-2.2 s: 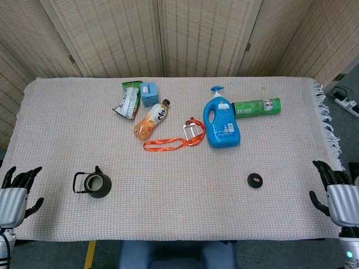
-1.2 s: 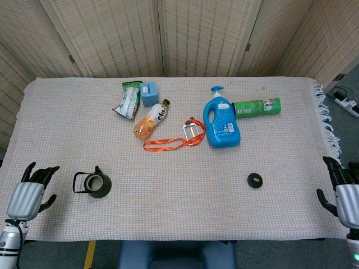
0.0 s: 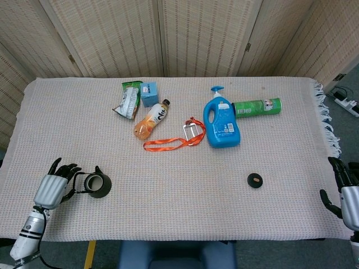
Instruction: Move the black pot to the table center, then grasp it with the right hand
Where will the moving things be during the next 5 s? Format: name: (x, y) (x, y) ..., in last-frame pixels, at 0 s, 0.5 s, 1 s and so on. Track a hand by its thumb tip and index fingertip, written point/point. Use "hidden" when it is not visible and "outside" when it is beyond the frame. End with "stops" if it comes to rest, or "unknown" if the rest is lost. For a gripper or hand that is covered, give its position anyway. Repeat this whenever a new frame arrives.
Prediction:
black teapot: (95, 183) (99, 182) (102, 183) (105, 185) (113, 186) (133, 186) (163, 187) (186, 185) (196, 182) (201, 182) (200, 182)
left robot hand: (74, 190)/(81, 169) (84, 188)/(90, 171) (91, 188)/(98, 173) (98, 186)/(106, 176) (106, 185)/(114, 175) (123, 183)/(131, 173) (156, 181)/(165, 173) (188, 179)/(197, 173) (203, 177)/(210, 173) (205, 174)/(215, 165) (199, 172)/(217, 153)
right robot hand: (322, 190)/(328, 157) (321, 190)/(328, 157) (322, 190)/(328, 157) (323, 190)/(330, 157) (324, 191)/(332, 159) (326, 192)/(335, 160) (328, 193)/(338, 161) (331, 194)/(340, 162) stops

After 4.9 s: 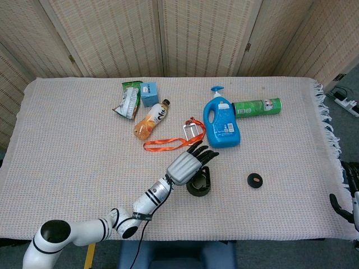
round black lid: (255, 180) (255, 180) (255, 180) (255, 180) (255, 180) (255, 180) (255, 181) (256, 181) (254, 180) (234, 176) (210, 179)
left robot hand: (202, 171)/(219, 154) (180, 171)/(198, 143) (139, 162)/(149, 130) (87, 166)/(90, 133) (69, 174)/(68, 140) (66, 176)/(64, 143) (65, 177)/(63, 143) (63, 178)/(61, 143) (61, 178)/(58, 144) (59, 178)/(55, 144) (57, 179)/(53, 145)
right robot hand: (332, 194)/(342, 162) (327, 194)/(335, 162) (310, 194)/(309, 163) (290, 193)/(282, 165) (270, 191)/(258, 165) (259, 192)/(247, 168) (259, 193)/(247, 172) (257, 191)/(248, 173) (255, 190)/(247, 172) (236, 186)/(225, 168) (213, 189)/(200, 170)

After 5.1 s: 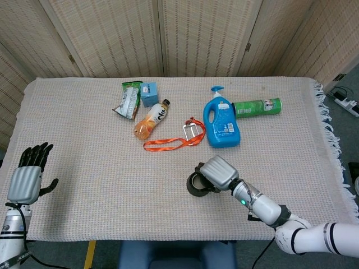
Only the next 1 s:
round black lid: (207, 179) (201, 181) (199, 182)
right robot hand: (210, 189)/(196, 171) (204, 189)/(190, 172) (204, 190)/(187, 170)

